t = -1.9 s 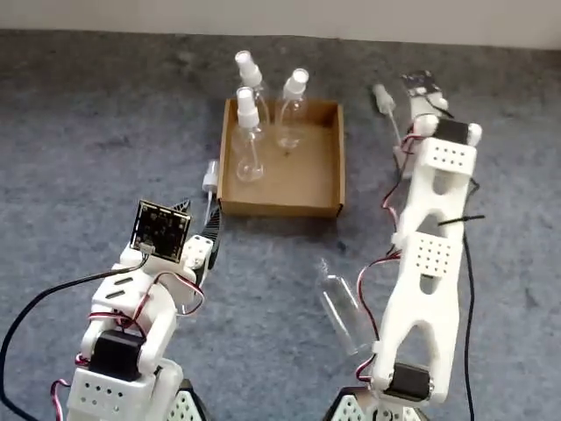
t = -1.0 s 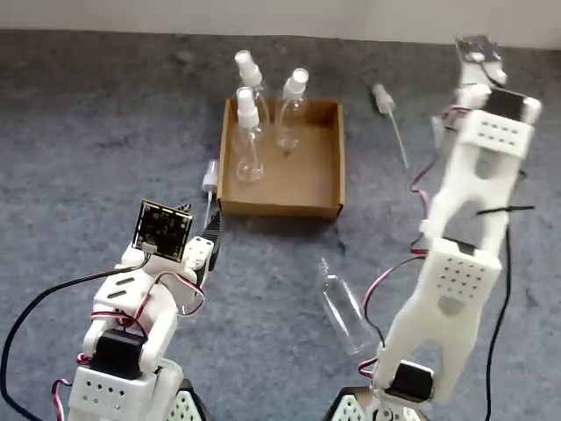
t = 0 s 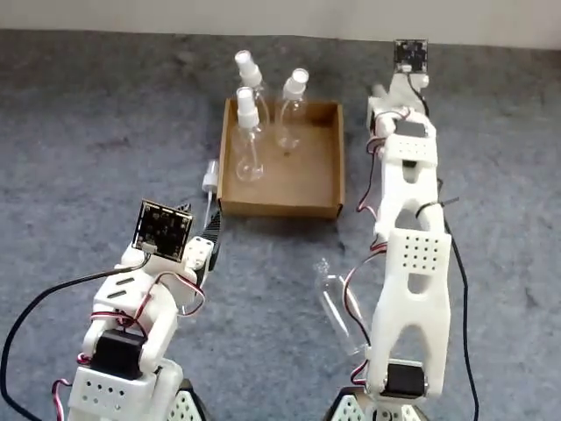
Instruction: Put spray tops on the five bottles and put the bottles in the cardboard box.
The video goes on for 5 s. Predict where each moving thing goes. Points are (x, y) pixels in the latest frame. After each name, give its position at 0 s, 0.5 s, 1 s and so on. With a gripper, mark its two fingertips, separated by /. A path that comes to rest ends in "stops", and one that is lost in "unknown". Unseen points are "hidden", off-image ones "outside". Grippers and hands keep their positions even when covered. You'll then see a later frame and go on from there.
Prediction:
white spray top with tube: (388, 115) hidden hidden hidden hidden hidden hidden (252, 287) stops
left gripper: (190, 203)/(218, 208) (190, 203)/(218, 208) (190, 203)/(218, 208) (189, 203)/(217, 208) (183, 203)/(213, 209) (111, 218)/(141, 217) (103, 239)/(129, 237) (114, 247)/(141, 244) (151, 252)/(179, 251) (189, 258)/(218, 259) (213, 266)/(245, 274)
right gripper: (373, 110)/(403, 107) (377, 116)/(404, 114) (380, 122)/(404, 120) (385, 126)/(407, 124) (399, 118)/(422, 118) (246, 233)/(267, 219) (212, 283)/(229, 265) (228, 279)/(247, 262) (269, 291)/(291, 274) (310, 302)/(336, 286) (352, 289)/(383, 279)

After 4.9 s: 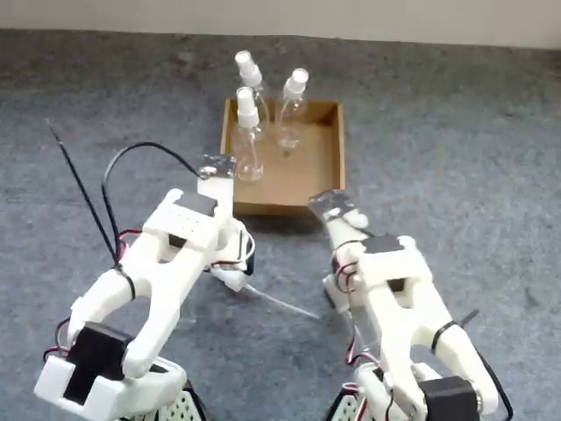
white spray top with tube: (252, 287) (252, 287) (254, 286) (249, 297) (241, 303) (227, 301) (213, 300) (205, 299) stops
left gripper: (213, 266)/(245, 274) (215, 268)/(248, 275) (216, 265)/(249, 269) (209, 275)/(246, 280) (206, 279)/(242, 285) (208, 276)/(238, 282) (211, 272)/(234, 280) stops
right gripper: (332, 303)/(362, 290) (432, 237)/(465, 235) (431, 231)/(464, 233) (429, 237)/(461, 237) (429, 238)/(461, 237) (433, 231)/(465, 230) (437, 225)/(469, 224) (441, 237)/(472, 234) (440, 249)/(473, 245) (446, 235)/(475, 242) (451, 239)/(480, 249)

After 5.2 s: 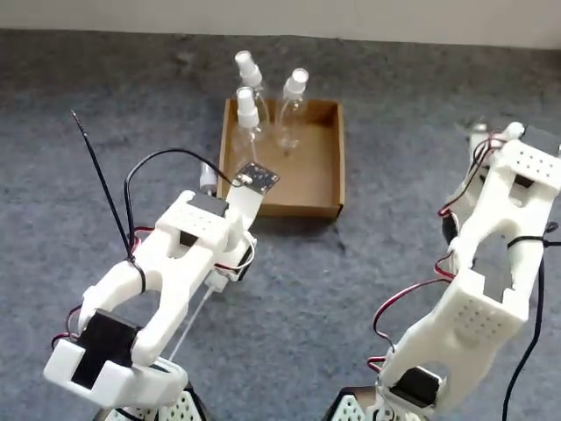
white spray top with tube: (205, 299) (205, 299) (204, 297) (170, 246) (133, 203) (145, 205) (147, 201) (172, 204) (205, 208) (228, 208) (239, 216)
clear plastic bottle: hidden hidden hidden (407, 232) hidden hidden (257, 296) (257, 295) (262, 284) (270, 269) (275, 263)
left gripper: (212, 270)/(231, 278) (212, 270)/(231, 278) (211, 267)/(231, 275) (167, 208)/(193, 211) (103, 178)/(133, 173) (107, 184)/(131, 173) (109, 180)/(133, 169) (143, 183)/(170, 175) (177, 192)/(207, 189) (191, 200)/(226, 204) (179, 194)/(219, 200)
right gripper: (452, 243)/(482, 253) (440, 263)/(478, 253) (427, 209)/(461, 208) (329, 229)/(361, 213) (248, 273)/(275, 249) (219, 282)/(247, 257) (220, 283)/(248, 258) (222, 286)/(252, 260) (225, 274)/(258, 249) (231, 257)/(270, 233) (230, 249)/(272, 225)

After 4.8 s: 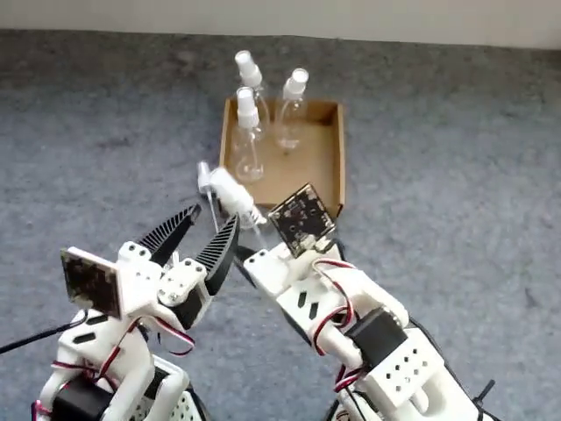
white spray top with tube: (242, 208) (235, 228) (242, 235) (246, 241) (272, 187) (266, 105) (244, 154) (306, 97) (317, 109) (319, 117) (316, 124)
clear plastic bottle: (274, 260) (276, 268) (284, 271) (286, 274) (286, 235) (267, 163) (248, 205) (298, 147) (309, 145) (313, 147) (312, 151)
left gripper: (199, 205)/(238, 213) (149, 178)/(190, 180) (163, 176)/(200, 178) (193, 183)/(230, 193) (190, 189)/(228, 200) (218, 200)/(258, 223) (224, 201)/(271, 241) (222, 196)/(273, 217) (204, 188)/(227, 197) (196, 185)/(209, 189) (196, 185)/(209, 189)
right gripper: (234, 246)/(277, 224) (223, 252)/(265, 228) (224, 253)/(256, 223) (226, 258)/(256, 225) (250, 201)/(289, 179) (236, 127)/(285, 112) (214, 180)/(262, 161) (274, 128)/(323, 118) (291, 122)/(330, 117) (296, 122)/(332, 119) (293, 127)/(330, 123)

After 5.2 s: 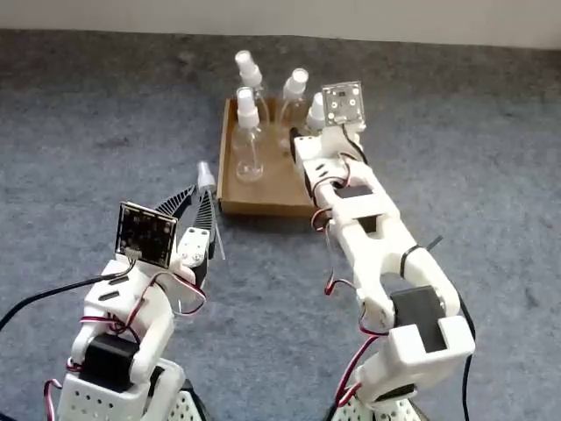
left gripper: (196, 185)/(209, 189) (196, 185)/(209, 189) (196, 185)/(209, 189) (196, 185)/(209, 189) (196, 185)/(209, 189) (196, 185)/(209, 189) (196, 185)/(209, 189) (196, 185)/(209, 189) (159, 184)/(178, 185) (112, 182)/(139, 179) (161, 168)/(187, 168)
right gripper: (293, 129)/(330, 125) (296, 127)/(334, 124) (299, 126)/(340, 122) (298, 128)/(347, 122) (296, 132)/(358, 122) (296, 132)/(362, 121) (293, 135)/(367, 122) (296, 123)/(377, 109) (301, 164)/(384, 143) (307, 219)/(391, 189) (302, 282)/(366, 249)

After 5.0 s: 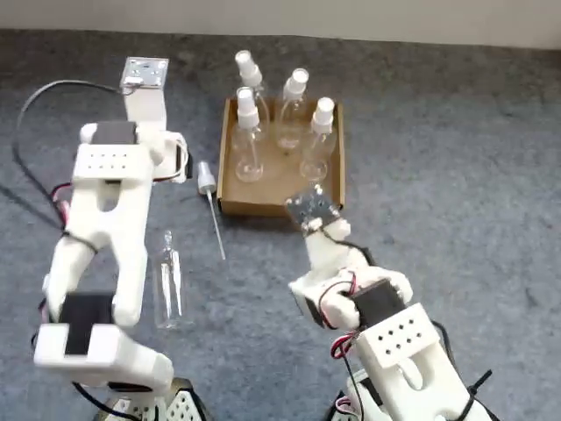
white spray top with tube: (209, 199) (209, 199) (191, 191) (172, 182) (158, 199) (150, 254) (159, 299) (161, 288) (144, 286) (143, 292) (142, 293)
clear plastic bottle: (171, 283) (171, 283) (171, 283) (171, 283) (174, 283) (182, 283) (205, 284) (262, 292) (275, 296) stops
left gripper: (161, 168)/(187, 168) (174, 165)/(201, 160) (166, 159)/(190, 156) (157, 153)/(180, 152) (150, 173)/(172, 173) (147, 229)/(169, 232) (160, 274)/(183, 280) (162, 259)/(185, 264) (142, 257)/(165, 259) (142, 262)/(164, 265) (141, 263)/(164, 266)
right gripper: (302, 282)/(366, 249) (301, 289)/(363, 257) (301, 289)/(363, 257) (301, 289)/(363, 257) (301, 289)/(363, 257) (301, 289)/(363, 257) (301, 289)/(363, 257) (296, 282)/(357, 252) (286, 286)/(337, 262) (267, 286)/(313, 267) (243, 277)/(291, 259)

